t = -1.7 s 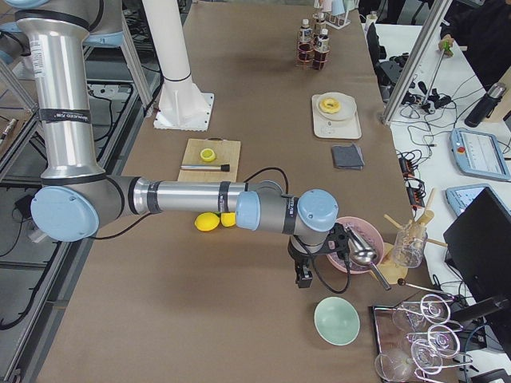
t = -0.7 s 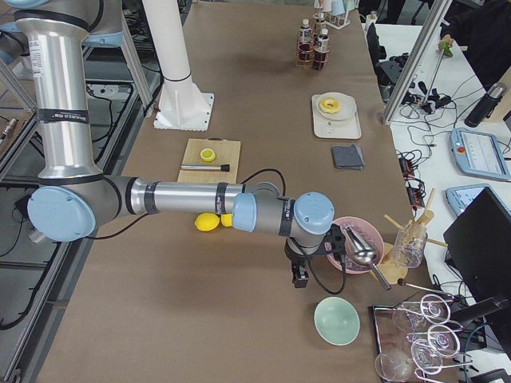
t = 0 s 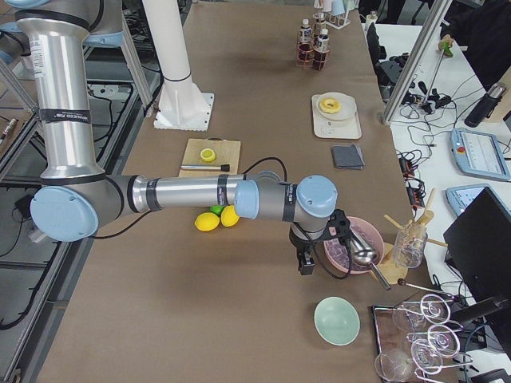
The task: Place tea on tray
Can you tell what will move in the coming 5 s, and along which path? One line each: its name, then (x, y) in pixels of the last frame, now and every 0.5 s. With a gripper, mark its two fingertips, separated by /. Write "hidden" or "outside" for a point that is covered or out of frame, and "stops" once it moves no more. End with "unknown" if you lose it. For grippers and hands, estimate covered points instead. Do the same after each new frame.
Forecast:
robot's left gripper: outside outside outside outside outside outside outside outside (298, 5)/(295, 12) (304, 14)/(302, 21) (307, 18)/(306, 25)
robot's right gripper: (296, 238)/(302, 267) (300, 233)/(306, 262) (301, 232)/(307, 261) (302, 231)/(308, 260) (302, 230)/(309, 259) (301, 230)/(307, 259) stops

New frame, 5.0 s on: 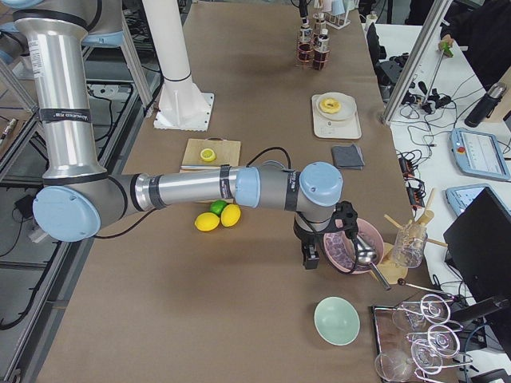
tea bottle with white cap: (304, 41) (304, 41) (304, 41) (304, 41) (305, 39) (307, 28) (307, 19) (302, 15) (291, 22) (277, 34) (277, 45)
robot's left gripper: (307, 18)/(306, 25) (306, 21)/(305, 27) (306, 22)/(304, 28) (305, 25)/(305, 28) (306, 24)/(305, 26) (310, 14)/(309, 17) (312, 1)/(311, 4) outside (291, 2)/(290, 4) (279, 17)/(278, 19) (280, 26)/(279, 28)
robot's right gripper: (302, 233)/(307, 263) (301, 234)/(306, 264) (301, 234)/(306, 264) (300, 234)/(305, 264) (301, 234)/(305, 264) (300, 234)/(304, 265) (298, 235)/(302, 266) (296, 236)/(299, 267) (293, 239)/(296, 269) (292, 241)/(294, 272) (290, 244)/(292, 275)

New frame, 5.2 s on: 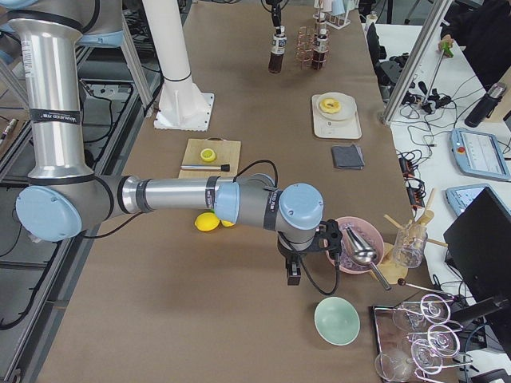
tea bottle with white cap: (278, 50) (278, 68) (278, 81) (276, 87) (274, 94) (273, 97) stops
robot's left gripper: (279, 35)/(278, 38) (278, 51)/(277, 55) (279, 66)/(278, 70) (277, 76)/(277, 80) (275, 79)/(274, 83) (274, 80)/(273, 84) (273, 82)/(272, 85) (274, 79)/(272, 87) (275, 74)/(273, 85) (288, 58)/(285, 67) (299, 44)/(295, 53)

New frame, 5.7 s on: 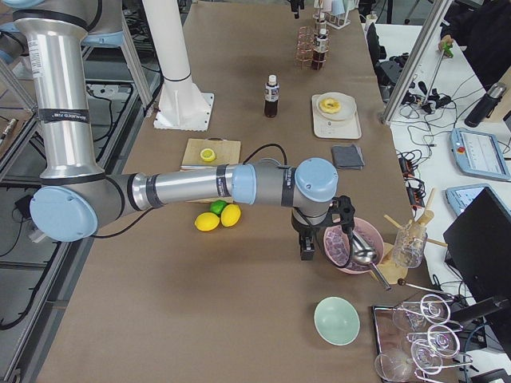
robot's left gripper: (303, 13)/(298, 21) outside/(298, 2) outside stops
robot's right gripper: (301, 225)/(303, 254) (305, 187)/(309, 213) (301, 145)/(306, 166) (296, 98)/(297, 115) (286, 76)/(286, 91) (277, 71)/(276, 85) (274, 71)/(274, 83) (272, 74)/(272, 85) stops

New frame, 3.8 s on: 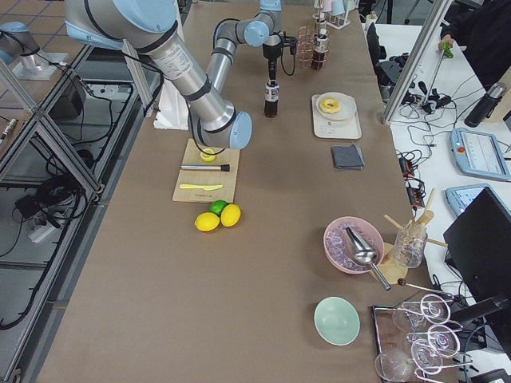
tea bottle with white cap: (271, 97) (271, 97) (271, 97) (273, 97) (277, 95) (294, 90) (320, 89) (331, 98) (338, 106) (342, 112) (341, 113)
robot's right gripper: (273, 76)/(273, 85) (274, 77)/(274, 84) (275, 76)/(275, 83) (274, 77)/(274, 83) (276, 78)/(276, 82) (294, 67)/(294, 71) (326, 67)/(327, 72) (349, 83)/(350, 88) (352, 88)/(352, 93) (348, 92)/(349, 96) (347, 93)/(348, 98)

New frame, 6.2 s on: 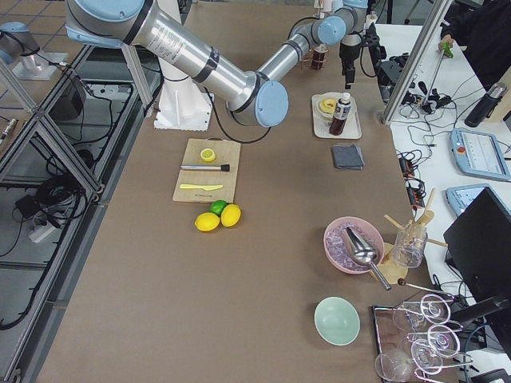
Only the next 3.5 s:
robot's right gripper: (344, 77)/(347, 90) (327, 97)/(330, 110) (312, 167)/(320, 185) (300, 226)/(308, 252) (288, 262)/(292, 292) (281, 271)/(284, 302) (283, 269)/(286, 301) (285, 268)/(288, 300)

